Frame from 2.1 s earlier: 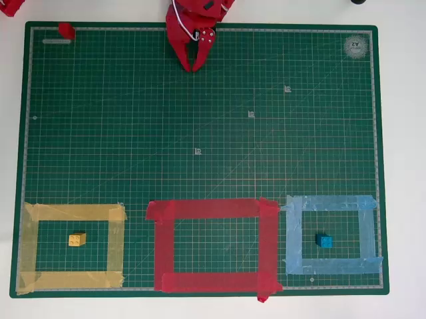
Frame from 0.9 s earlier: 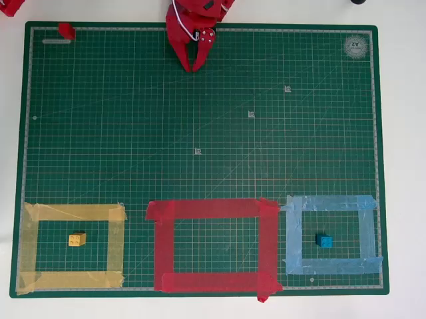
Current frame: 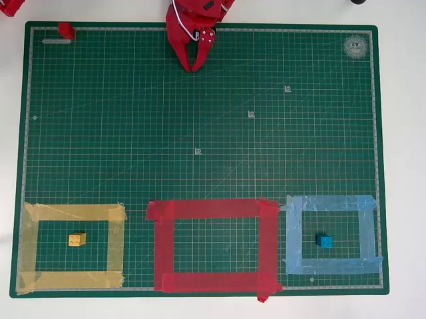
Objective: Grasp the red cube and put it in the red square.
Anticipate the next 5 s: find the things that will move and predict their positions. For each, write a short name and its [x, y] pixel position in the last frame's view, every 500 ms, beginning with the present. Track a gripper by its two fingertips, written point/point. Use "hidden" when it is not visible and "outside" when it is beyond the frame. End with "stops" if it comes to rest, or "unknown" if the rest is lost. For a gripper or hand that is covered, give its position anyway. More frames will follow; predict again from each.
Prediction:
gripper: [191, 72]/[192, 72] [191, 72]/[192, 72] [161, 89]/[162, 89] [22, 99]/[22, 99] outside outside [56, 16]/[57, 16] [58, 18]/[58, 18] [63, 22]/[64, 22] [70, 25]/[71, 25] [65, 25]/[66, 25]

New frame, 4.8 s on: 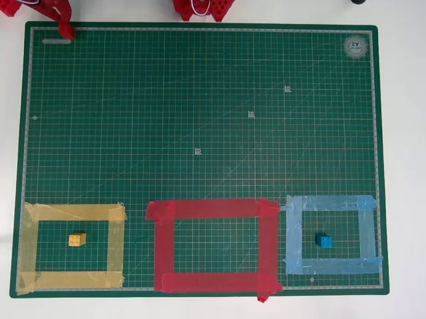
gripper: [65, 24]/[66, 24] [60, 26]/[66, 26] [59, 26]/[71, 27] [57, 25]/[69, 26] [58, 26]/[71, 27] [60, 28]/[74, 29] [59, 30]/[73, 30] [59, 31]/[74, 32] [62, 35]/[76, 35] [62, 35]/[76, 35] [62, 35]/[70, 35]

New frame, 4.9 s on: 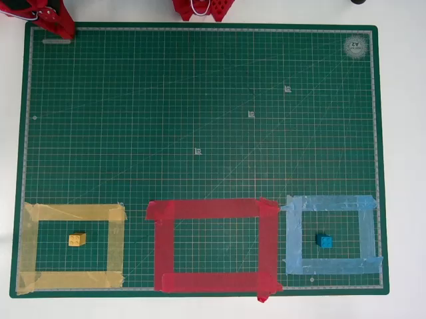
red cube: [66, 31] hidden hidden hidden hidden hidden hidden hidden hidden hidden [197, 220]
gripper: [62, 35]/[70, 35] [67, 56]/[75, 55] [109, 127]/[117, 130] [142, 215]/[150, 218] [192, 219]/[197, 225] [220, 235]/[225, 242] [209, 228]/[210, 236] [205, 211]/[205, 219] [198, 211]/[197, 219] stops

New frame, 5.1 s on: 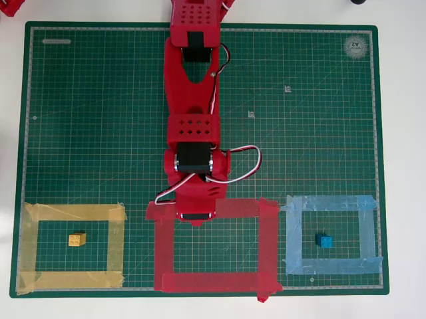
red cube: [197, 220] [197, 220] hidden hidden hidden [197, 220] [197, 220] [197, 220] [197, 220] [198, 222] [199, 229]
gripper: [198, 210]/[198, 218] [198, 210]/[198, 219] [198, 210]/[198, 221] [198, 215]/[197, 231] [196, 225]/[197, 243] [191, 217]/[192, 218] [179, 200]/[180, 200] [189, 205]/[190, 204] [193, 212]/[194, 212] [197, 212]/[198, 211] [199, 222]/[199, 222]

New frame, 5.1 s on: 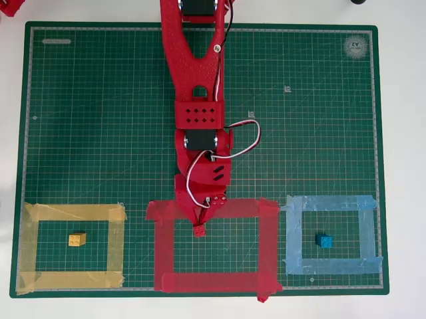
red cube: [199, 230] [200, 236] [201, 239] [202, 240] [202, 240] [202, 240] [202, 240] [202, 240] [202, 242] stops
gripper: [199, 223]/[199, 223] [192, 232]/[192, 232] [199, 233]/[199, 233] [214, 235]/[214, 235] [217, 230]/[217, 230] [213, 219]/[213, 219] [208, 223]/[208, 223] [202, 227]/[202, 227] [202, 234]/[202, 234] [204, 237]/[204, 237] [192, 181]/[192, 181]

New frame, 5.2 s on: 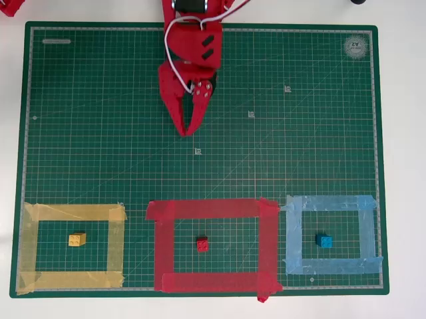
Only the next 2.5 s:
gripper: [188, 132]/[188, 132] [189, 85]/[189, 85] [191, 72]/[191, 72] stops

